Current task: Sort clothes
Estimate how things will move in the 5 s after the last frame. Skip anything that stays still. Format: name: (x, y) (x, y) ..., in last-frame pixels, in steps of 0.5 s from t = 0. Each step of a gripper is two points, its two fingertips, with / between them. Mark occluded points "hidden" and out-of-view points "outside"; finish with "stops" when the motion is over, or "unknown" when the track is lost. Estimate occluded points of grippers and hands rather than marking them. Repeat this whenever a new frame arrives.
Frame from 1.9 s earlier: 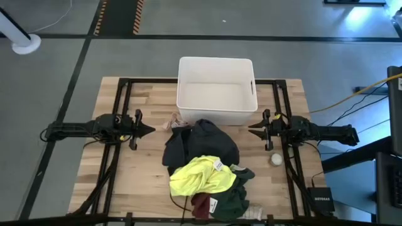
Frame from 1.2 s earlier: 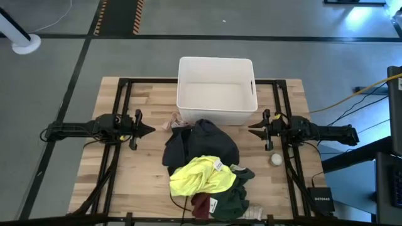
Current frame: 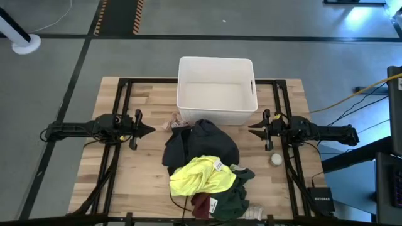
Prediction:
yellow shirt: (202, 176) (202, 176) (202, 176) (202, 176) (202, 176) (202, 176) (202, 176) (202, 176) (203, 175) (207, 166) (214, 146)
maroon beanie: (203, 205) (203, 205) (203, 205) (203, 205) (203, 205) (203, 205) (203, 205) (203, 205) (205, 205) (211, 205) (216, 206)
robot's left gripper: (155, 131)/(155, 131) (155, 131)/(155, 131) (149, 124)/(149, 124) (150, 108)/(150, 108) (157, 108)/(157, 108) (157, 110)/(157, 110) stops
robot's right gripper: (248, 131)/(248, 127) (249, 131)/(248, 127) (254, 120)/(254, 117) (256, 112)/(256, 108) (238, 107)/(238, 102) (218, 148)/(215, 135) (211, 171)/(206, 159) (205, 171)/(200, 160) (205, 164)/(204, 163) (202, 152)/(202, 150) (214, 112)/(214, 109)

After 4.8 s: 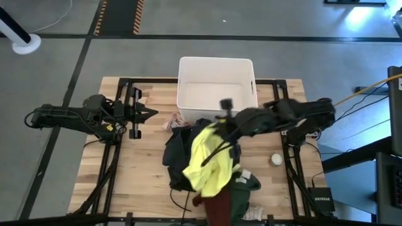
yellow shirt: (210, 161) (219, 124) (223, 76) (229, 57) (225, 62) (212, 82) (210, 90) stops
light grey sock with dark cuff: hidden hidden (210, 162) (213, 172) (214, 180) stops
robot's right gripper: (208, 131)/(208, 129) (225, 76)/(226, 73) (242, 15)/(244, 13) outside (233, 27)/(235, 25) (219, 55)/(220, 53) (216, 74)/(217, 72) (218, 73)/(220, 70) (218, 72)/(223, 63) (214, 105)/(215, 94) (224, 154)/(220, 142)

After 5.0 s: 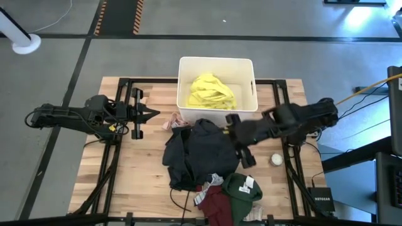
maroon beanie: (216, 207) (216, 207) (216, 207) (216, 207) (216, 207) (211, 185) (206, 157) (200, 130) (200, 118) (201, 110) (202, 102)
robot's right gripper: (224, 154)/(220, 142) (229, 177)/(226, 164) (221, 190)/(221, 179) (216, 202)/(217, 191) (215, 200)/(216, 193) (213, 195)/(213, 193) (203, 170)/(203, 168) (200, 115)/(201, 113) (207, 73)/(208, 72) (216, 56)/(217, 55) (211, 70)/(214, 66)

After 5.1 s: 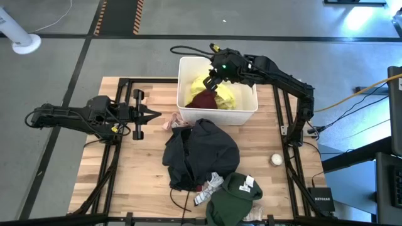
light grey sock with dark cuff: (214, 180) (214, 180) (214, 180) (214, 180) (214, 180) hidden hidden (196, 141) (194, 137) (192, 132) (191, 130)
robot's left gripper: (161, 114)/(161, 114) (161, 114)/(161, 114) (161, 114)/(161, 114) (161, 114)/(161, 114) (161, 114)/(161, 114) (161, 114)/(161, 114) (163, 115)/(163, 115) (175, 119)/(175, 120) (186, 121)/(185, 130) (189, 126)/(187, 134) (189, 128)/(188, 131)
robot's right gripper: (209, 71)/(214, 67) (200, 112)/(202, 105) (212, 160)/(214, 150) (221, 180)/(222, 171) (213, 182)/(214, 173) (210, 179)/(211, 172) (202, 165)/(203, 164) (196, 133)/(196, 132) (194, 124)/(194, 123) (194, 125)/(194, 124) (190, 126)/(191, 125)

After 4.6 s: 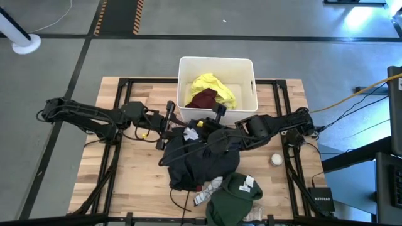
light grey sock with dark cuff: (192, 131) (190, 130) (191, 124) (195, 116) (198, 112) (200, 107) hidden hidden (227, 95) (225, 100) (223, 103)
robot's left gripper: (188, 127)/(187, 133) (189, 130)/(188, 131) (190, 134)/(190, 135) (194, 130)/(194, 131) (194, 117)/(194, 123) (191, 113)/(192, 123) (179, 105)/(181, 116) (165, 98)/(167, 109) (166, 100)/(169, 111) stops
robot's right gripper: (193, 125)/(194, 124) (190, 126)/(190, 125) (186, 112)/(187, 111) (193, 100)/(193, 99) (195, 100)/(195, 99) (199, 95)/(199, 94) (207, 85)/(208, 85) (218, 69)/(218, 69) (226, 68)/(226, 67) (221, 86)/(225, 83) (210, 107)/(215, 100)

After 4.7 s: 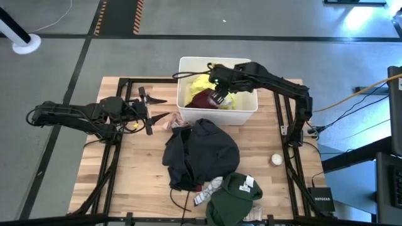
grey striped sock: (207, 191) (207, 191) (207, 191) (207, 191) hidden hidden hidden hidden hidden (198, 128) (213, 84)
robot's right gripper: (220, 87)/(225, 82) (206, 133)/(209, 124) (202, 180)/(201, 171) (205, 195)/(202, 186) (202, 199)/(199, 191) (202, 205)/(199, 197) (204, 202)/(202, 197) (204, 198)/(204, 198) (200, 176)/(200, 176) (201, 128)/(201, 128) (217, 76)/(217, 76)

